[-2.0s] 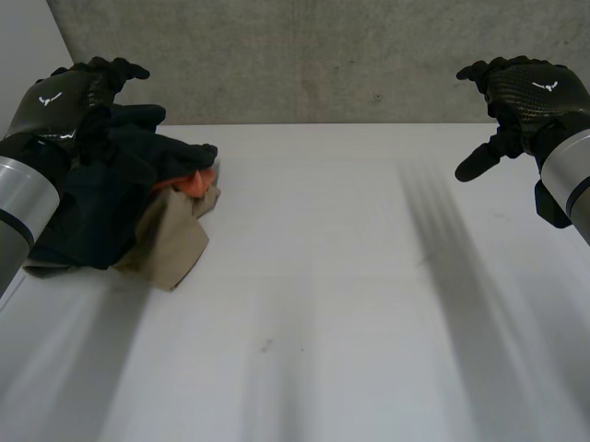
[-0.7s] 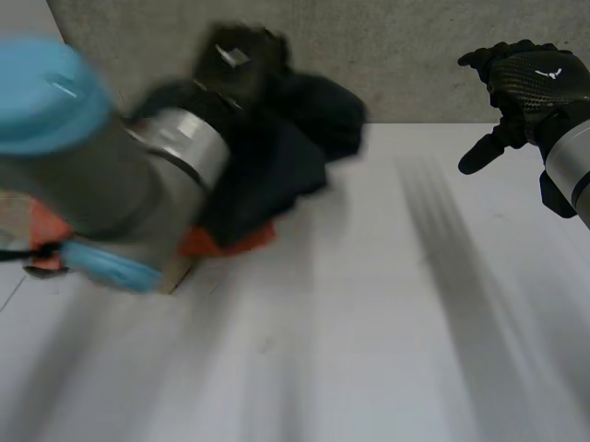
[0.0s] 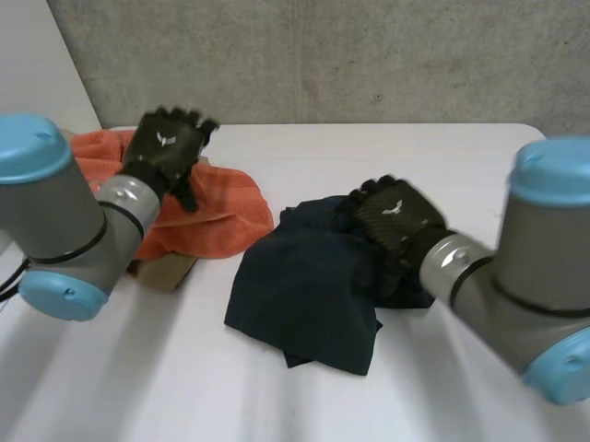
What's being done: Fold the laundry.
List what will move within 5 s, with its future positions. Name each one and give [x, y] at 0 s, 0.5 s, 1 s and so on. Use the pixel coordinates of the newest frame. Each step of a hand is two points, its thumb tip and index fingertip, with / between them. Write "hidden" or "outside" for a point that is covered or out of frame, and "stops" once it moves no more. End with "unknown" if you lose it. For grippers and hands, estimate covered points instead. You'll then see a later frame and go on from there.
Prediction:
dark navy shorts: [324, 279] [330, 278] [334, 278] [336, 279] [336, 279] [336, 279] [336, 279] [336, 279] [329, 266] [312, 232] [297, 274]
orange towel: [157, 201] [106, 186] [91, 172] [124, 175] [117, 204] [117, 207] [68, 186] [78, 214] stops
tan shorts: [124, 207] [101, 189] [76, 175] [94, 184] [97, 175] [95, 172] [89, 158] [106, 173] stops
teal cloth: hidden hidden [106, 207] hidden [134, 180] hidden [122, 195] [134, 166] stops
gray garment: hidden [60, 230] [55, 198] hidden hidden hidden [63, 205] [74, 212] stops
left robot hand: [193, 209]/[218, 125] [134, 214]/[147, 175] [118, 200]/[128, 150] [205, 242]/[224, 168] [255, 281]/[273, 222] [173, 233]/[187, 182] [54, 174]/[54, 138] [138, 206]/[143, 133] [242, 239]/[254, 159] [255, 189]/[264, 143] [261, 210]/[278, 166]
right robot hand: [383, 290]/[339, 210] [373, 299]/[339, 256] [386, 285]/[350, 221] [415, 277]/[374, 200] [449, 297]/[399, 234] [439, 314]/[392, 244] [439, 314]/[392, 244] [447, 297]/[395, 229] [456, 278]/[414, 226] [463, 268]/[446, 262] [432, 306]/[391, 243]

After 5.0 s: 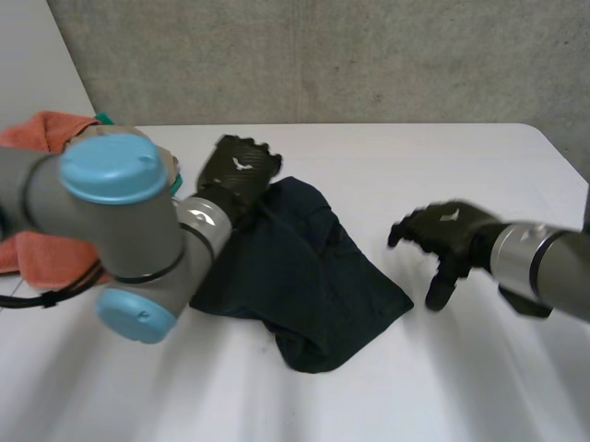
dark navy shorts: [297, 274] [289, 274] [304, 212] [321, 171] [330, 176] [326, 205] [323, 235] [324, 236] [330, 241] [335, 246] [336, 247]
left robot hand: [261, 210]/[278, 166] [169, 250]/[187, 168] [158, 156]/[168, 110] [177, 85]/[183, 62] [214, 119]/[222, 94] [211, 248]/[224, 208] [208, 330]/[235, 257] [238, 350]/[261, 299] [230, 347]/[251, 295] [221, 343]/[242, 291] [223, 330]/[242, 290]
right robot hand: [432, 306]/[391, 243] [358, 243]/[315, 182] [419, 152]/[388, 121] [454, 97]/[431, 80] [441, 143]/[419, 118] [420, 246]/[396, 217] [421, 290]/[394, 256] [419, 282]/[396, 248] [439, 300]/[413, 255] [459, 319]/[430, 261] [459, 313]/[429, 265]

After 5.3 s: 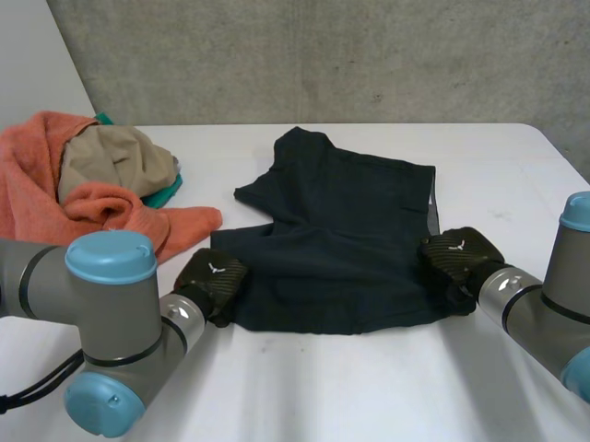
dark navy shorts: [336, 247] [339, 235] [341, 229] [356, 266] [367, 255] [369, 240] [385, 252] [410, 253] [372, 267] stops
left robot hand: [226, 320]/[243, 290] [215, 271]/[232, 238] [218, 275]/[236, 244] [238, 282]/[261, 249] [270, 213]/[288, 180] [272, 174]/[291, 109] [254, 189]/[274, 97] [239, 206]/[256, 107] [275, 162]/[298, 53] [325, 293]/[347, 226] [333, 251]/[387, 166]
right robot hand: [456, 306]/[426, 267] [450, 316]/[419, 250] [455, 296]/[430, 255] [487, 297]/[457, 264] [480, 238]/[456, 204] [479, 245]/[458, 207] [495, 249]/[471, 215] [415, 235]/[387, 203] [383, 253]/[329, 158] [424, 287]/[387, 221] [456, 292]/[432, 217]

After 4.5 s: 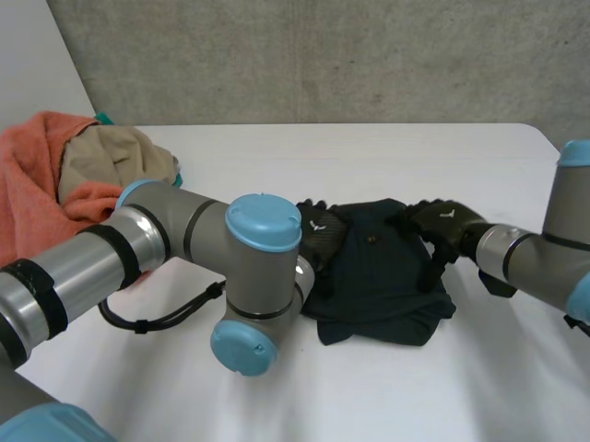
dark navy shorts: [372, 272] [372, 272] [388, 253] [415, 221] [508, 193] [546, 183] stops
orange towel: [78, 214] [78, 214] [78, 214] [78, 214] [78, 214] [78, 214] [84, 218] [102, 223] [126, 226] [171, 232] [249, 240]
tan shorts: [106, 170] [106, 170] hidden hidden [106, 170] [106, 170] [108, 169] [122, 170] [144, 173] [157, 176] [159, 179]
gray garment: [74, 212] hidden hidden hidden [74, 212] [74, 212] [74, 212] [70, 221] [64, 235] [61, 243] [64, 242]
left robot hand: [325, 293]/[347, 226] [333, 251]/[387, 166] [347, 242]/[421, 146] [367, 253]/[452, 154] [372, 251]/[454, 144] [249, 185]/[288, 82] [104, 176]/[112, 100] [68, 192]/[73, 128] [76, 183]/[82, 111] [117, 175]/[124, 103] [207, 169]/[218, 108]
right robot hand: [424, 287]/[387, 221] [456, 292]/[432, 217] [471, 268]/[452, 205] [475, 226]/[454, 189] outside [539, 216]/[507, 136] [502, 260]/[459, 182] [478, 290]/[429, 213] [479, 290]/[430, 213] [481, 282]/[435, 202] [482, 259]/[446, 174]

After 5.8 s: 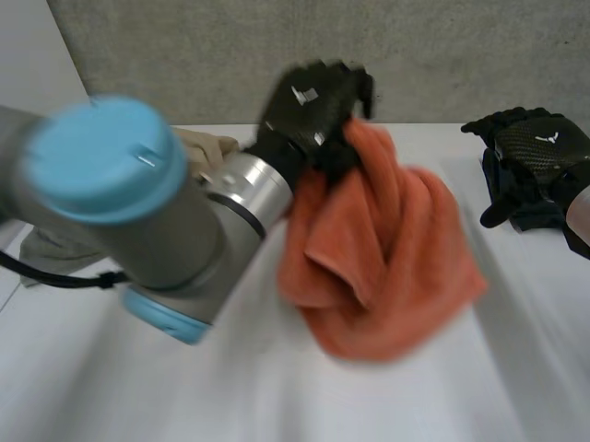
orange towel: [373, 253] [401, 322] [401, 322] [401, 322] [401, 322] [378, 299] [340, 261] [332, 252] [332, 250] [332, 247] [297, 235]
tan shorts: [161, 184] [166, 189] [140, 184] [124, 186] stops
teal cloth: hidden [111, 147] [89, 147] [76, 143] stops
gray garment: [69, 239] [65, 238] [49, 232] [41, 221] [37, 214] stops
left robot hand: [350, 161]/[369, 115] [205, 206]/[236, 132] [144, 200]/[156, 158] [129, 196]/[154, 118] [268, 290]/[308, 227] [289, 292]/[318, 246] [240, 260]/[259, 217] [213, 269]/[235, 210] [214, 270]/[241, 211] [230, 253]/[255, 216] [212, 164]/[219, 129]
right robot hand: [484, 222]/[463, 129] [428, 311]/[373, 227] [430, 329]/[375, 251] [449, 285]/[392, 194] [483, 343]/[447, 266] [448, 308]/[427, 253] [413, 232]/[391, 196] [425, 256]/[388, 194] [440, 302]/[395, 223] [444, 338]/[399, 256] [398, 291]/[380, 214]

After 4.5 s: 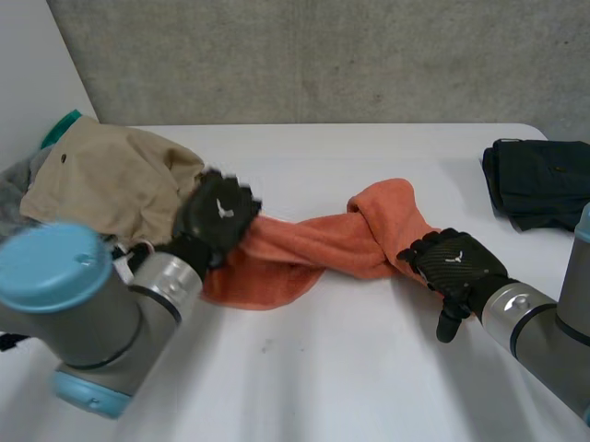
orange towel: [332, 247] [297, 235] [318, 195] [320, 209] [321, 223] [333, 231] [391, 215] [455, 200] [403, 181] [339, 235] [350, 281]
left robot hand: [230, 253]/[255, 216] [212, 164]/[219, 129] [171, 115]/[172, 75] [170, 129]/[172, 96] [170, 143]/[171, 117] [169, 144]/[172, 122] [182, 115]/[192, 78] [254, 193]/[262, 104] [312, 253]/[317, 210] [216, 229]/[225, 186] [200, 278]/[209, 204]
right robot hand: [444, 338]/[399, 256] [398, 291]/[380, 214] [472, 143]/[455, 112] [475, 167]/[456, 137] [477, 191]/[456, 162] [490, 195]/[467, 166] [520, 132]/[500, 100] [465, 109]/[445, 77] [453, 72]/[430, 39] [489, 189]/[467, 164] [466, 249]/[450, 226]

